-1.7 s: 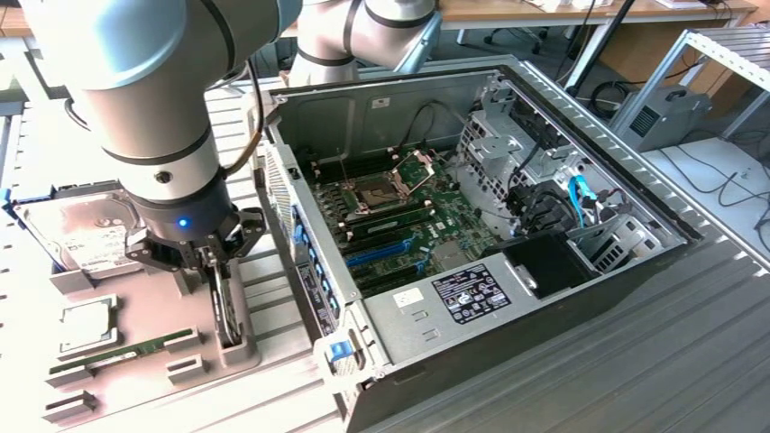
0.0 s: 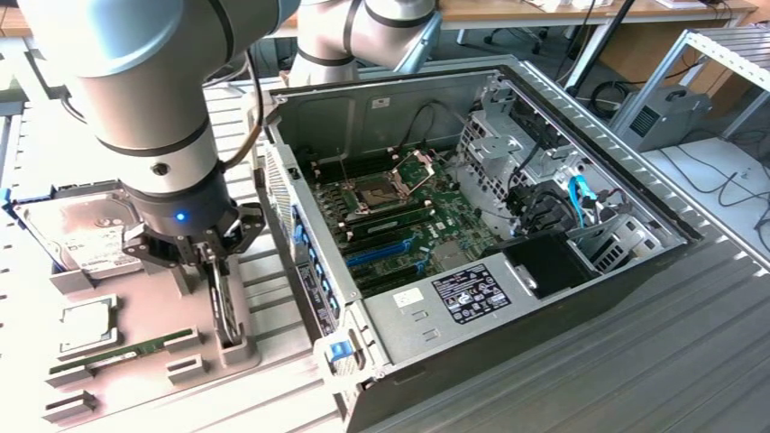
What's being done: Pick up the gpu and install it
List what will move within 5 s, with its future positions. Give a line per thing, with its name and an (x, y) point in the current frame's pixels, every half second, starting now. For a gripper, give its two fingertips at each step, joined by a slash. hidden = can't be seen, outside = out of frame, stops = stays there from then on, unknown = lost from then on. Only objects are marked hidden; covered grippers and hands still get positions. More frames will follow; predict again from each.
graphics card: (224, 296) (223, 294) (222, 293) (220, 291) (220, 290) (219, 288) (218, 287) (217, 285) stops
gripper: (293, 250)/(279, 252) (292, 249)/(279, 251) (292, 247)/(278, 249) (292, 245)/(278, 247) (292, 244)/(278, 245) (292, 242)/(278, 244) (291, 240)/(277, 241) (291, 238)/(277, 240) stops

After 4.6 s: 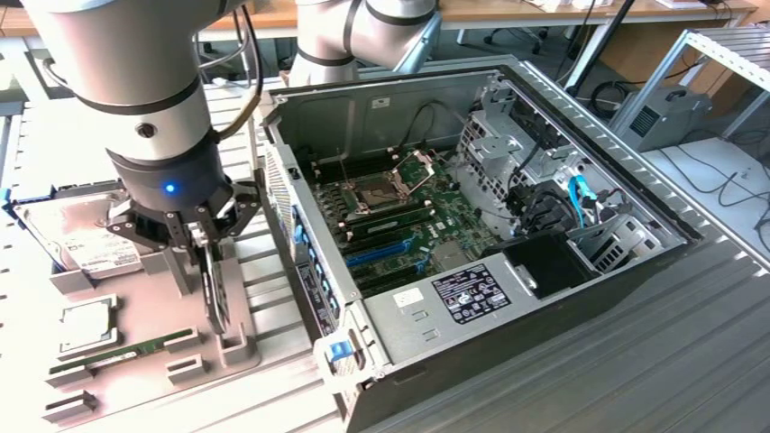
graphics card: (215, 281) (215, 280) (214, 278) (211, 268) (206, 255) (202, 242) (197, 229) (195, 223) (194, 219) (193, 216) (192, 212)
gripper: (291, 234)/(276, 235) (291, 232)/(276, 234) (290, 230)/(276, 232) (290, 228)/(275, 230) (290, 223)/(275, 225) (288, 208)/(272, 210) (285, 183)/(269, 184) (285, 179)/(268, 180) (285, 175)/(267, 176) stops

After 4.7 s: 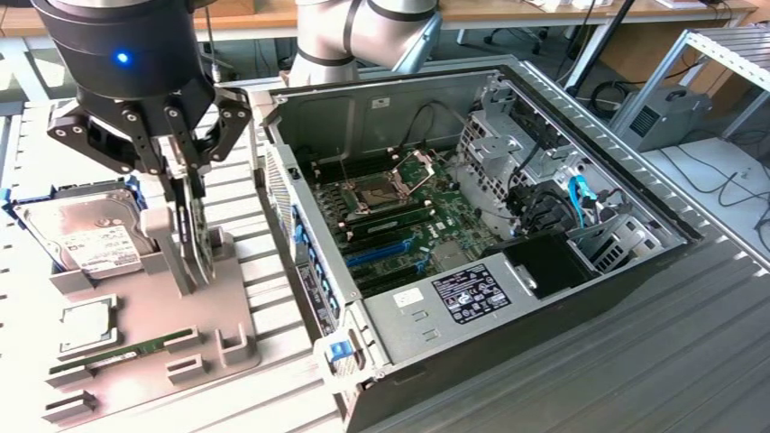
graphics card: (192, 214) (192, 210) (191, 208) (191, 206) (190, 205) (189, 202) (188, 199) (187, 195) (186, 192) stops
gripper: (284, 171)/(267, 173) (284, 167)/(266, 169) (284, 164)/(266, 166) (283, 162)/(266, 164) (283, 162)/(266, 163) (283, 161)/(265, 163) (283, 157)/(265, 158) (282, 152)/(264, 154) (282, 150)/(264, 151) stops

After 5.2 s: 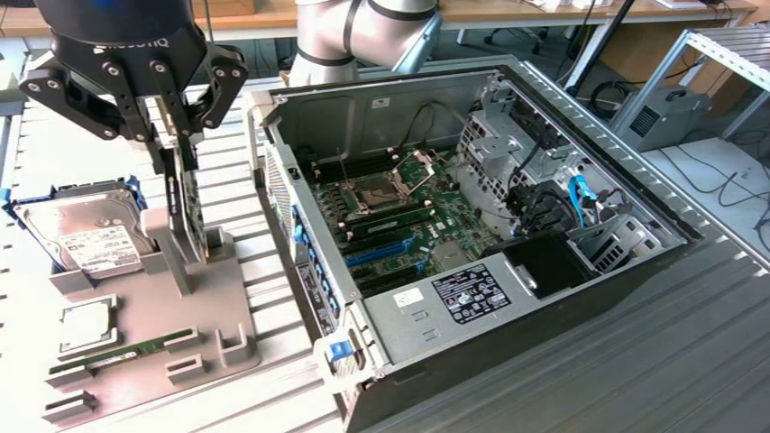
graphics card: (184, 188) (183, 185) (181, 181) (179, 178) (178, 175) (176, 169) (175, 165) (174, 162) (172, 159) stops
gripper: (281, 144)/(263, 146) (281, 142)/(263, 143) (281, 139)/(262, 140) (281, 136)/(262, 137) (280, 133)/(261, 134) (280, 127)/(260, 128) (279, 124)/(260, 125) (279, 120)/(259, 121) (279, 117)/(259, 118) stops

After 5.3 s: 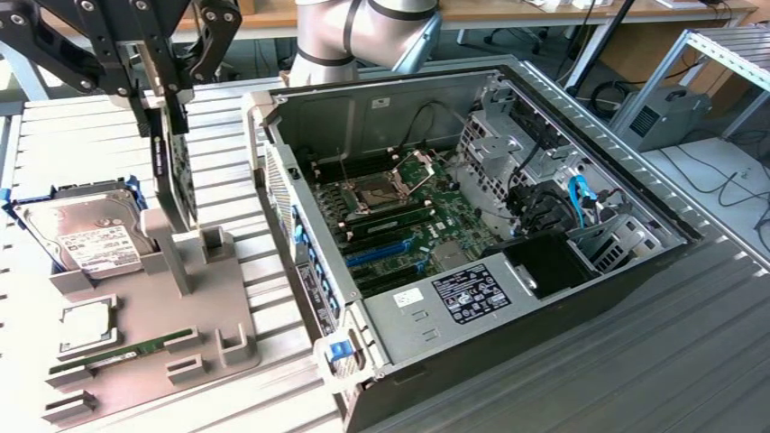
graphics card: (171, 153) (172, 152) (172, 152) (173, 152) (174, 152) (177, 152) (179, 152) (181, 152) (184, 152) stops

